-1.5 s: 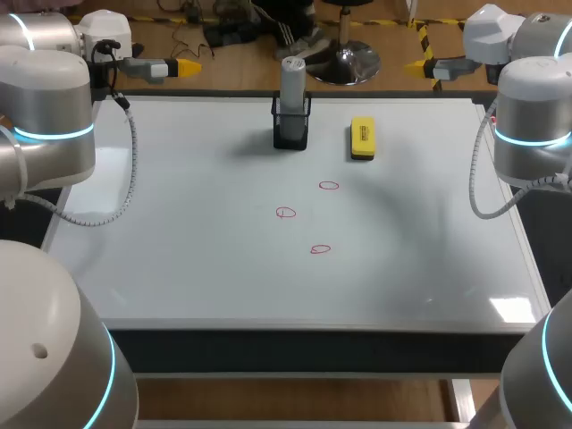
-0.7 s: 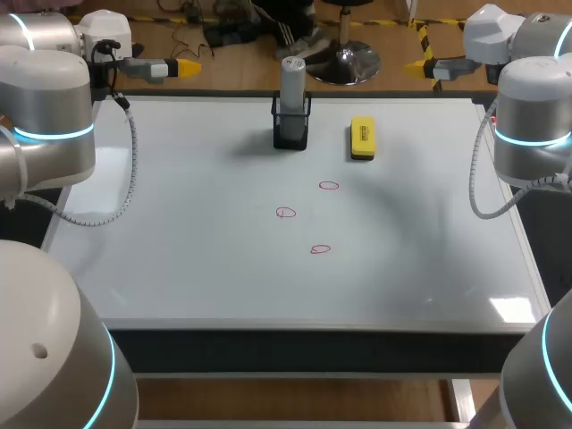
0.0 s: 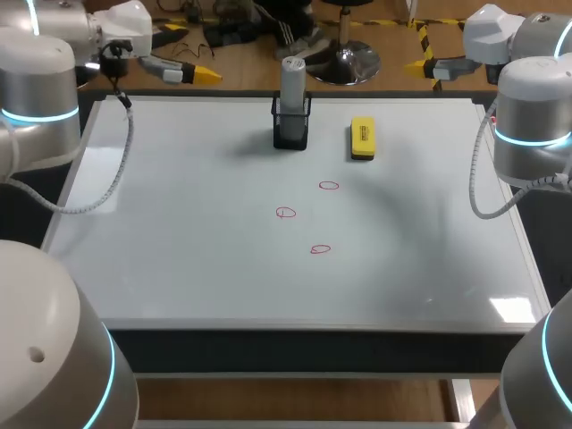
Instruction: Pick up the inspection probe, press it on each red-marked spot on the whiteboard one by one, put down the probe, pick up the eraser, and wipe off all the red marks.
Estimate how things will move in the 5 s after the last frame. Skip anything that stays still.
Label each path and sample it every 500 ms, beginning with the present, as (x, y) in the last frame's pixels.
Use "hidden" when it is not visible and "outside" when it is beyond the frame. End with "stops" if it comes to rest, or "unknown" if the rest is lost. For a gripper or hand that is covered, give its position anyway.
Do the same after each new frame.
gray cylindrical probe: (292, 98) (292, 98) (292, 98) (292, 98) (292, 98) (292, 98) (292, 98) (293, 94) (293, 83) (291, 70) (288, 54)
robot's left gripper: (202, 51) (232, 53) (264, 65) (280, 75) (293, 77) (302, 77) (305, 78) (306, 77) (306, 66) (304, 50) (304, 34)

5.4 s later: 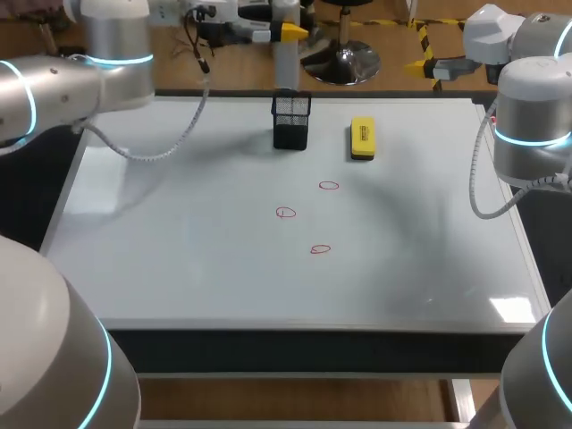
gray cylindrical probe: (286, 43) (245, 43) (200, 54) (162, 72) (145, 84) stops
robot's left gripper: (299, 19) (258, 18) (211, 30) (166, 49) (151, 62) stops
robot's right gripper: (433, 48) (433, 48) (433, 48) (433, 48) (433, 48) (433, 48) (414, 67) (408, 71) (403, 79) (404, 74) (396, 80)

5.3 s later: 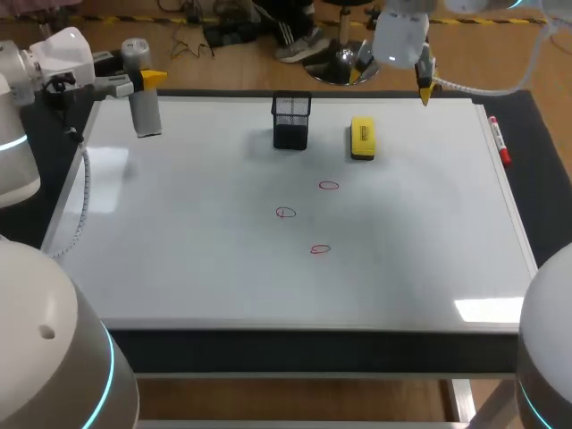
gray cylindrical probe: (143, 88) (143, 88) (143, 88) (143, 88) (143, 88) (143, 88) (143, 88) (143, 88) (143, 88) (143, 88) (175, 102)
yellow eraser: (363, 138) (363, 138) (363, 138) (363, 138) (363, 138) (383, 135) (414, 130) (442, 128) (454, 134) (465, 140) (467, 141)
robot's left gripper: (149, 63) (150, 63) (149, 63) (149, 63) (149, 63) (149, 63) (150, 63) (149, 63) (149, 63) (149, 63) (173, 72)
robot's right gripper: (389, 95) (375, 116) (365, 129) (365, 136) (365, 136) (371, 129) (413, 118) (452, 128) (472, 139) stops

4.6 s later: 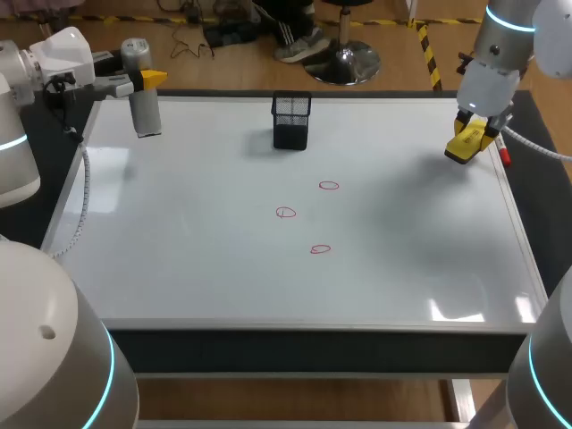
gray cylindrical probe: (143, 88) (183, 106) (223, 125) (258, 142) (269, 154) (281, 167) (286, 172) (286, 173) (286, 171) (280, 166) (248, 152)
robot's left gripper: (149, 63) (183, 74) (232, 93) (274, 123) (292, 142) (298, 150) (301, 153) (300, 154) (300, 154) (297, 147) (262, 130)

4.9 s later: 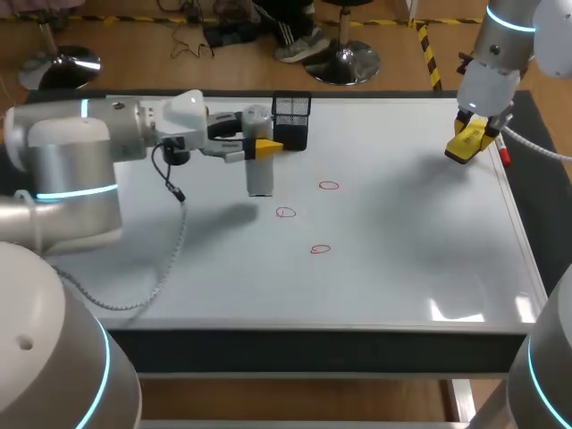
gray cylindrical probe: (258, 150) (209, 158) (172, 170) (143, 184) (131, 190) stops
yellow eraser: (467, 141) (467, 141) (467, 141) (467, 141) (447, 151) (414, 167) (380, 182) (330, 196) (286, 207) (272, 209) (279, 210)
robot's left gripper: (271, 130) (223, 136) (168, 145) (140, 163) stops
robot's right gripper: (473, 140) (473, 140) (473, 140) (473, 140) (473, 142) (437, 155) (383, 177) (323, 198) (285, 202) (271, 204) (279, 206)

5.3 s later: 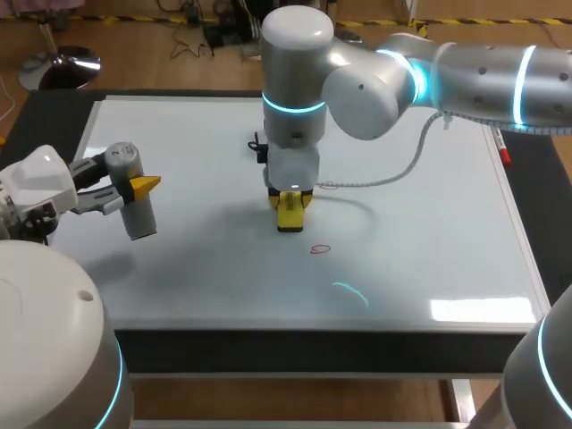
gray cylindrical probe: (131, 190) (131, 190) (131, 190) (131, 190) (131, 190) (131, 190) (151, 177) (203, 152) (260, 137) (304, 136) (322, 143)
yellow eraser: (290, 207) (307, 205) (331, 179) (404, 159) (449, 163) (460, 166) stops
robot's left gripper: (138, 165) (138, 165) (138, 165) (138, 165) (138, 165) (138, 165) (153, 155) (212, 129) (276, 114) (322, 117) (339, 125)
robot's right gripper: (291, 204) (308, 201) (332, 175) (408, 153) (456, 161) (464, 164) stops

